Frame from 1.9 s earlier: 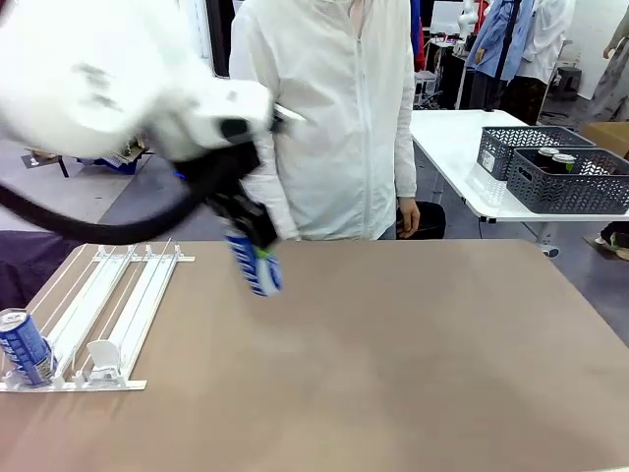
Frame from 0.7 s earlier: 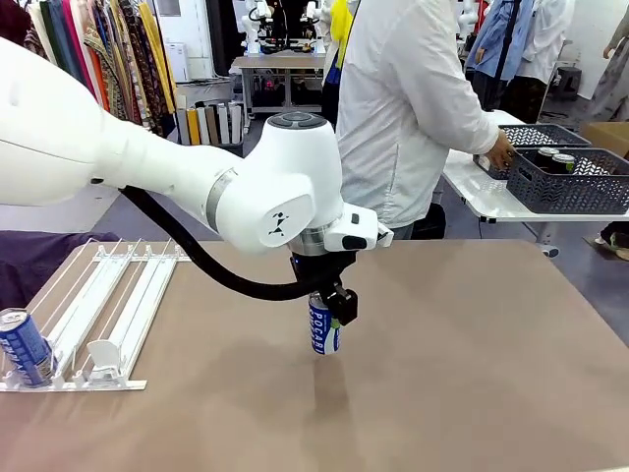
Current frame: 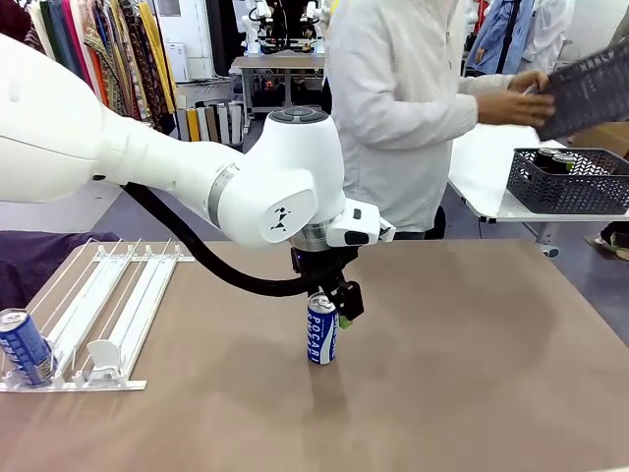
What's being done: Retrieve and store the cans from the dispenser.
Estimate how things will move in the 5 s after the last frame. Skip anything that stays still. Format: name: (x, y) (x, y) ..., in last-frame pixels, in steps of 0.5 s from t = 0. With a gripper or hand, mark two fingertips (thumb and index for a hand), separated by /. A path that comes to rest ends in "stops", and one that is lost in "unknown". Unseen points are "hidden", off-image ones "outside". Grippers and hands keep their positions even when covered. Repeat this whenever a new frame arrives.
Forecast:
blue Pocari Sweat can: (321, 328) (321, 328) (321, 328) (321, 328) (321, 328) (321, 328) (321, 328) (321, 328) (326, 324) (405, 292) (511, 257)
dark gray plastic basket: (590, 90) (536, 227) (517, 289) (522, 301) stops
hand on the left: (550, 97)/(555, 108) (458, 189)/(459, 207) (443, 221)/(439, 250) (405, 227)/(403, 251) (315, 241)/(311, 252) (272, 261)/(264, 272) (281, 251)/(273, 262) (312, 253)/(293, 274) (341, 291)/(321, 309) (418, 276)/(417, 293) (514, 235)/(535, 255)
hand on the right: (536, 87)/(544, 81) (513, 181)/(528, 182) (512, 229)/(527, 228) (478, 237)/(486, 237) (406, 238)/(411, 245) (394, 249)/(399, 260) (399, 253)/(404, 264) (409, 248)/(414, 259) (426, 244)/(431, 255) outside outside
robot's left gripper: (346, 324)/(317, 294) (343, 278)/(309, 251) (160, 209)/(137, 203) outside outside outside outside (4, 267)/outside (4, 268)/outside (28, 302)/outside (44, 330)/outside

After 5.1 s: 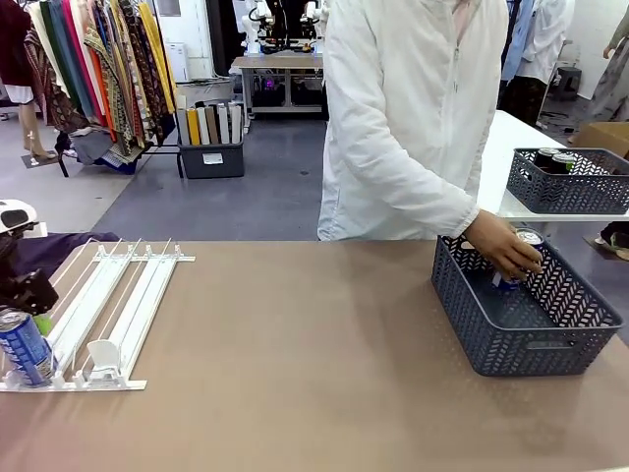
blue Pocari Sweat can: (27, 348) (27, 348) (26, 349) (14, 332) (2, 314) (0, 267) (106, 251) (205, 256) (251, 282) (297, 308) (315, 321)
hand on the left: (521, 239)/(542, 258) (458, 215)/(468, 230) (367, 216)/(366, 227) (286, 240)/(280, 251) (265, 252)/(258, 264) (264, 256)/(256, 267) (272, 255)/(264, 267) (285, 254)/(277, 266) (293, 253)/(285, 264) (301, 251)/(294, 263) (299, 252)/(291, 264)
hand on the right: outside outside (418, 246)/(422, 257) (389, 243)/(394, 255) (384, 243)/(389, 254) (386, 243)/(391, 255) (391, 242)/(396, 254) (399, 245)/(404, 256) (410, 248)/(415, 259) (420, 251)/(425, 262) (418, 252)/(423, 263)
robot's left gripper: (45, 333)/outside (47, 337)/outside (38, 343)/(4, 347) (30, 330)/outside outside outside (36, 236)/(3, 236) (308, 249)/(280, 244) (332, 308)/(308, 294) (328, 323)/(305, 308) (331, 324)/(301, 304)

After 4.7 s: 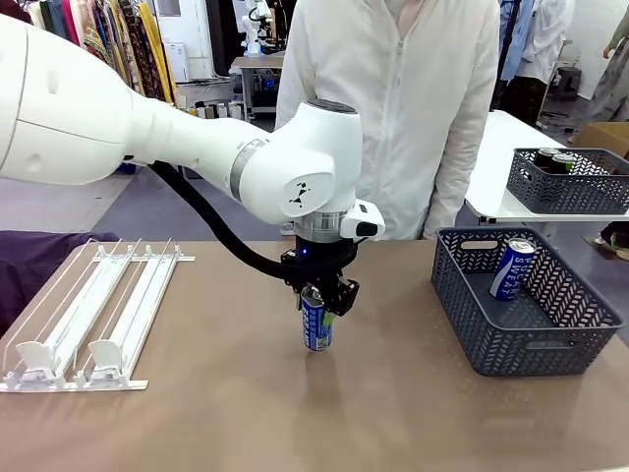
blue Pocari Sweat can: (316, 319) (315, 323) (314, 324) (314, 324) (364, 291) (471, 237) (494, 276) (492, 281) stops
hand on the left: (305, 251)/(297, 263) (296, 254)/(288, 265) (301, 233)/(296, 245) (322, 263)/(309, 285) (378, 271)/(368, 301) (471, 210)/(487, 237) (461, 241)/(475, 262) (374, 223)/(379, 235) (284, 249)/(279, 261) (278, 253)/(272, 264) (338, 227)/(339, 237)
hand on the right: (425, 252)/(429, 263) (413, 252)/(418, 263) (408, 252)/(413, 263) (407, 248)/(412, 259) (407, 244)/(411, 254) (406, 244)/(411, 254) (406, 247)/(411, 257) (403, 248)/(408, 259) (388, 246)/(393, 257) (394, 243)/(400, 254) (432, 227)/(445, 235)
robot's left gripper: (328, 323)/(305, 308) (336, 321)/(300, 297) (335, 274)/(292, 254) (161, 178)/(125, 193) outside stops

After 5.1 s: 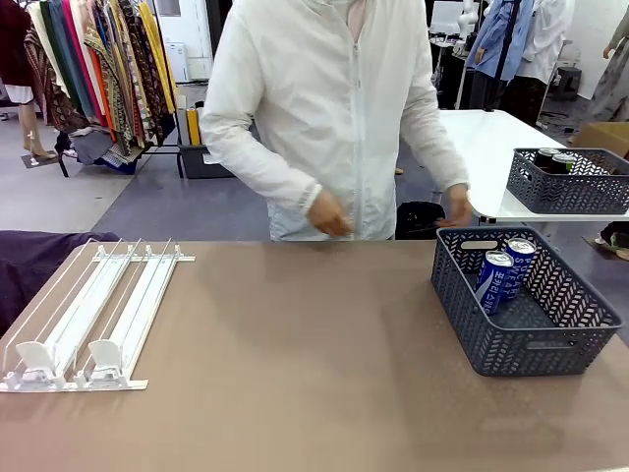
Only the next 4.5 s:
blue Pocari Sweat can: (512, 269) (512, 268) (507, 230) (513, 130) (480, 110) (480, 150) (493, 150) (500, 149) stops
blue Pocari Sweat can: (491, 282) (491, 282) (495, 242) (520, 136) (495, 115) (492, 155) (505, 155) (512, 154) stops
dark gray plastic basket: (522, 300) (523, 299) (523, 254) (541, 136) (513, 113) (515, 153) (525, 154) (531, 154) stops
hand on the left: (350, 222)/(352, 232) (420, 234)/(423, 262) (456, 209)/(466, 238) (514, 130)/(516, 146) (508, 112)/(508, 123) (499, 151)/(503, 158) (424, 209)/(421, 219) (350, 246)/(343, 258) (280, 253)/(272, 265) (264, 259)/(256, 270)
hand on the right: (439, 223)/(454, 231) (498, 232)/(518, 237) (503, 200)/(525, 202) (487, 116)/(506, 108) (455, 92)/(470, 84) outside outside (408, 209)/(405, 222) (370, 232)/(373, 244) (388, 244)/(392, 255)

